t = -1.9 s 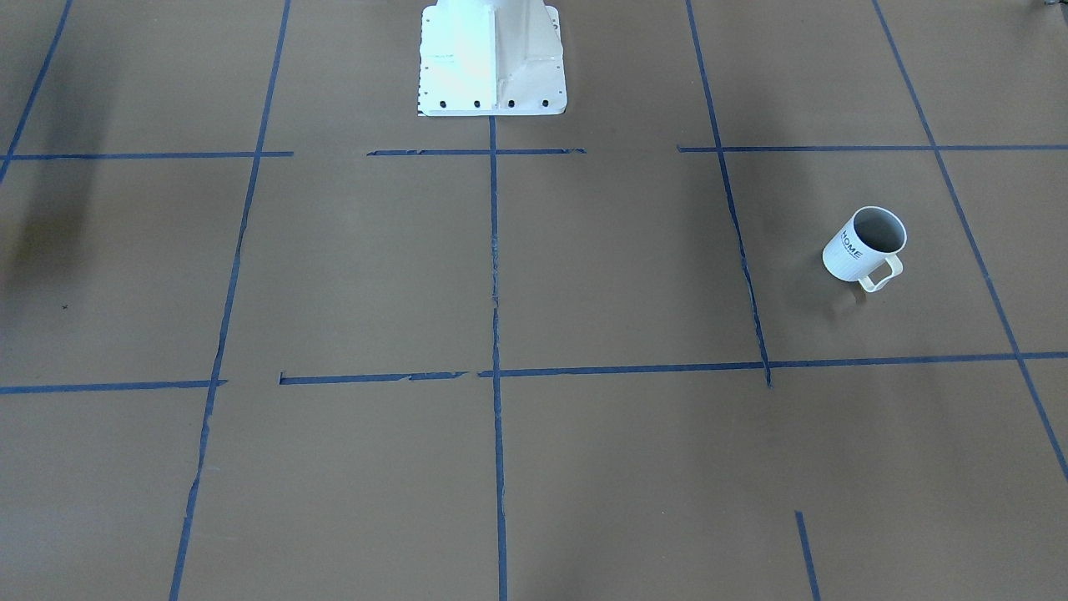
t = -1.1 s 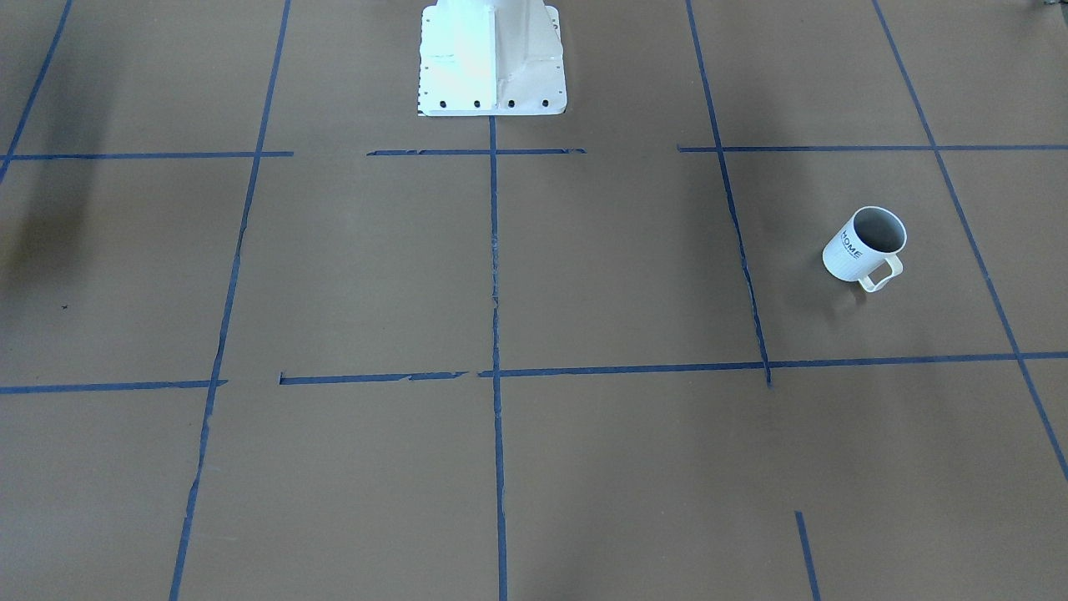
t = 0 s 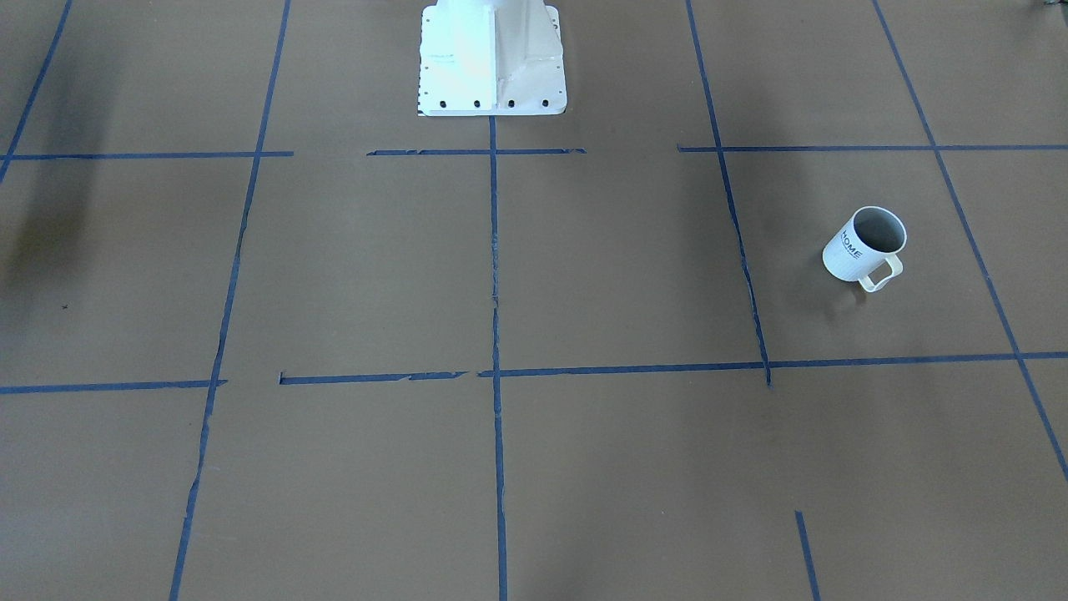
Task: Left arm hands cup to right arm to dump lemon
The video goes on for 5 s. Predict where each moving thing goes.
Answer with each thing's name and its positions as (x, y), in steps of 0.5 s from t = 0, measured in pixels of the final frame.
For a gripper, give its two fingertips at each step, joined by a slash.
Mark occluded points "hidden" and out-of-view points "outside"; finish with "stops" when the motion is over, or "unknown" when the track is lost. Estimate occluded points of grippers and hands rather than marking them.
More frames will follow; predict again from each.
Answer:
white mug: (864, 247) (864, 247) (864, 247) (864, 247) (864, 247) (864, 247) (862, 246) (847, 247) (781, 245) (700, 243) (619, 241)
robot's left gripper: outside outside/(1040, 165) (1008, 178)/(963, 186) (941, 193)/(899, 207) (925, 202)/(884, 214) (910, 212)/(872, 223) (890, 221)/(878, 224) (866, 224)/(864, 224) (801, 220)/(799, 220) (701, 201)/(699, 201) (635, 206)/(633, 207)
robot's right gripper: outside outside outside outside outside outside outside outside outside (45, 196)/outside (157, 219)/(85, 253)

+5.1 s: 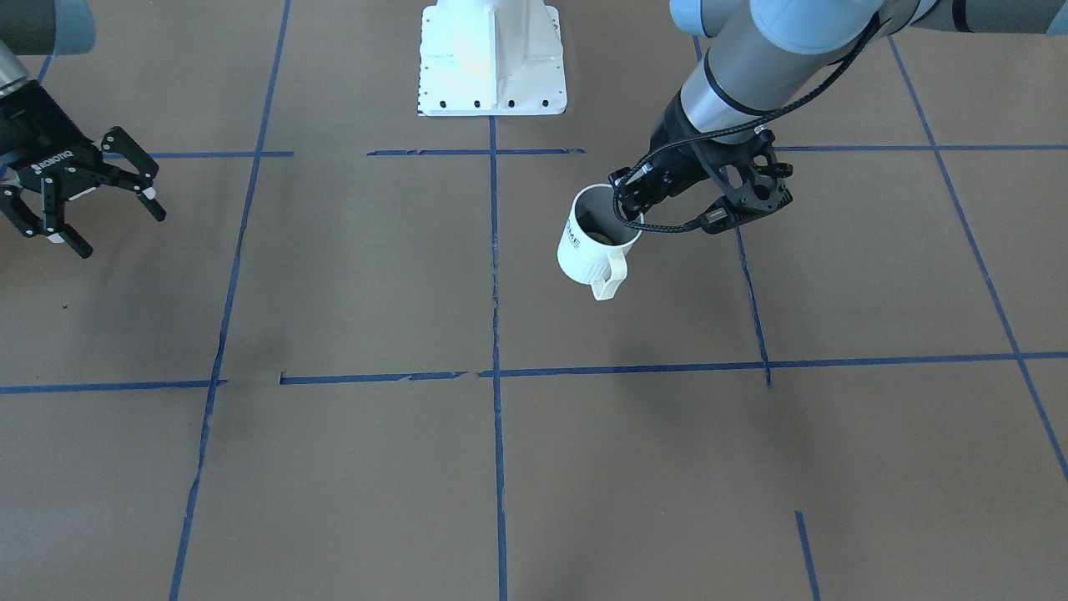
white mug: (597, 240) (548, 248) (515, 250) (494, 235) (474, 207) (454, 179) (449, 174) (445, 169) (442, 165) stops
yellow lemon: hidden (529, 254) (518, 252) (499, 236) (478, 207) (457, 179) hidden hidden hidden hidden hidden
robot's left gripper: (618, 211)/(616, 212) (560, 216)/(558, 217) (541, 218)/(539, 219) (514, 187)/(512, 188) (491, 160)/(488, 161) (482, 147)/(479, 148) (476, 140)/(473, 141) (472, 135)/(470, 136) (467, 130)/(464, 131) (462, 126)/(458, 127) (490, 95)/(441, 106)
robot's right gripper: (199, 220)/(128, 254) (339, 190)/(274, 220) (434, 143)/(376, 171) (464, 151)/(403, 174) (472, 156)/(410, 177) (471, 161)/(410, 182) (474, 162)/(412, 183) (475, 172)/(413, 192) stops

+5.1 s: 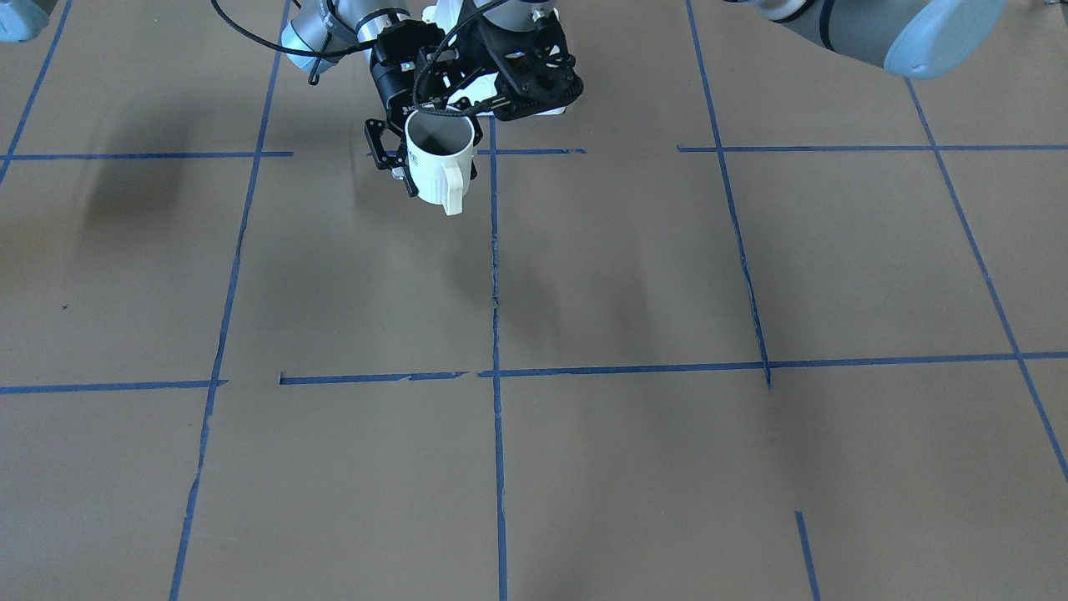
white mug: (441, 159) (412, 163) (287, 188) (180, 209) hidden hidden hidden hidden hidden hidden hidden
robot's left gripper: (507, 81)/(443, 93) (547, 84)/(481, 97) (569, 98)/(507, 114) (578, 107)/(517, 123) (583, 112)/(522, 129) (583, 110)/(522, 127) (586, 115)/(526, 132) (589, 117)/(529, 134) stops
robot's right gripper: (470, 179)/(416, 194) (415, 203)/(356, 215) (284, 234)/(218, 243) (127, 226)/(61, 235) outside outside outside outside outside outside outside

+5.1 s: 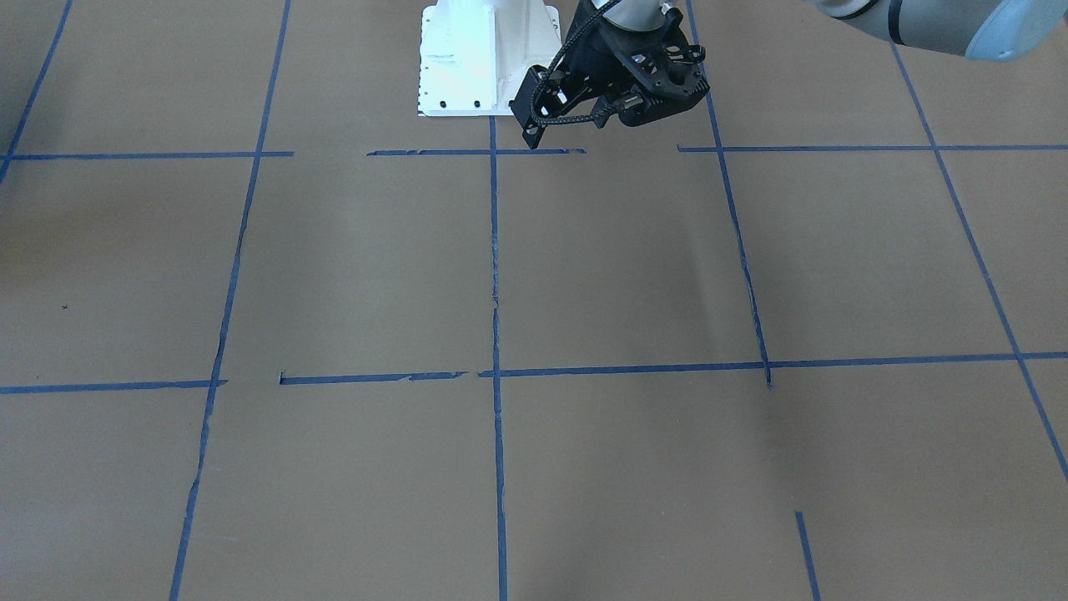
white mug: hidden hidden hidden hidden hidden hidden hidden hidden (217, 254) (366, 213) (446, 195)
robot's left gripper: (595, 119)/(535, 135) (598, 119)/(537, 135) (603, 116)/(542, 130) (606, 114)/(545, 128) (607, 113)/(546, 126) (607, 112)/(547, 125) (611, 116)/(550, 130) (615, 123)/(553, 136) (614, 146)/(549, 158) (586, 176)/(518, 190) (564, 167)/(495, 183)
robot's right gripper: outside outside outside outside outside outside outside (101, 288)/(57, 314) (304, 259)/(247, 279) (440, 216)/(383, 228) (494, 219)/(438, 227)

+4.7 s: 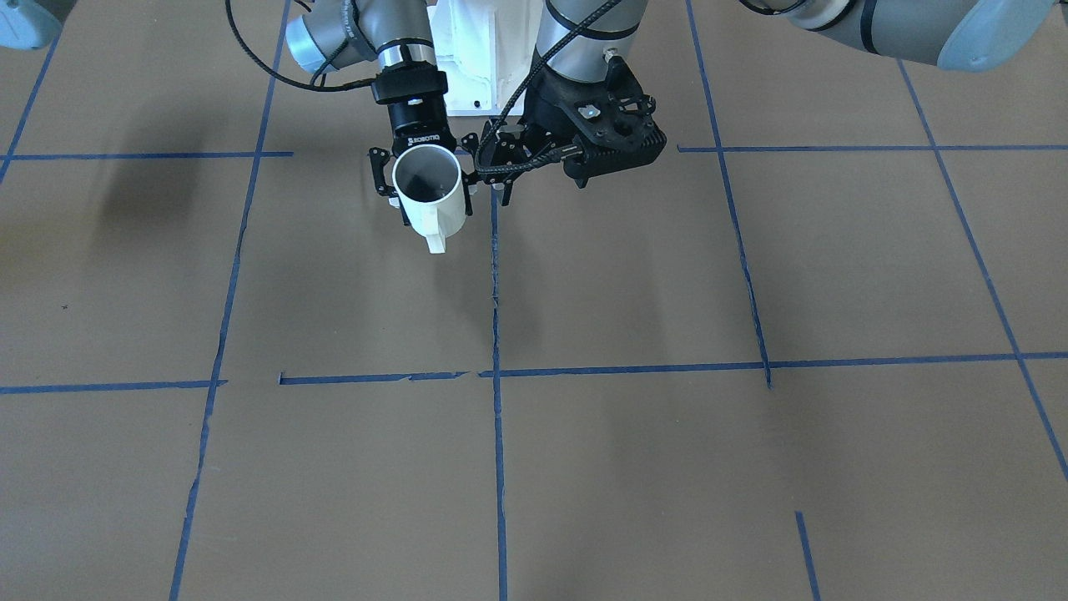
white mug: (431, 195) (458, 195) (477, 196) (480, 196) (483, 197) (485, 195) (484, 188) (485, 175) (527, 170) (693, 183) (793, 209)
robot's left gripper: (578, 177)/(509, 191) (559, 164)/(491, 183) (550, 156)/(486, 177) (543, 155)/(485, 174) (532, 159)/(495, 171) (515, 161)/(512, 162) (514, 156)/(511, 157) (518, 141)/(515, 142) (597, 138)/(594, 139) (750, 162)/(747, 162) (843, 194)/(840, 194)
robot's right gripper: (467, 216)/(410, 226) (503, 218)/(447, 225) (508, 217)/(452, 224) (513, 218)/(455, 225) (520, 215)/(461, 223) (519, 216)/(460, 224) (522, 210)/(457, 219) (512, 213)/(450, 222) (499, 214)/(437, 227) (436, 234)/(371, 250) (337, 251)/(267, 268)

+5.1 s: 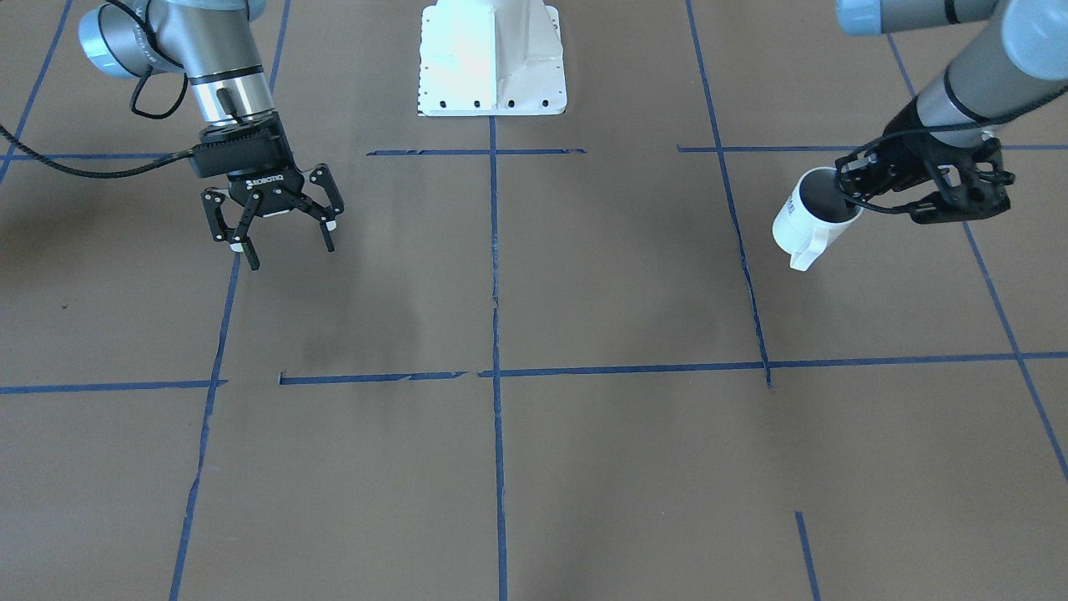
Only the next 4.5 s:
white mug: (816, 217) (839, 234) (861, 250) (868, 258) (860, 256) stops
robot's left gripper: (859, 198)/(856, 198) (891, 214)/(889, 215) (901, 237)/(899, 238) (880, 234)/(878, 235) (883, 231)/(859, 239) (908, 215)/(862, 224) (977, 202)/(923, 203) outside/(1014, 178) outside/(1053, 171) outside/(1049, 172)
robot's right gripper: (317, 252)/(246, 269) (263, 251)/(189, 269) (261, 247)/(187, 266) (251, 244)/(178, 263) (239, 245)/(165, 264) (158, 251)/(74, 270) (28, 240)/outside outside outside outside

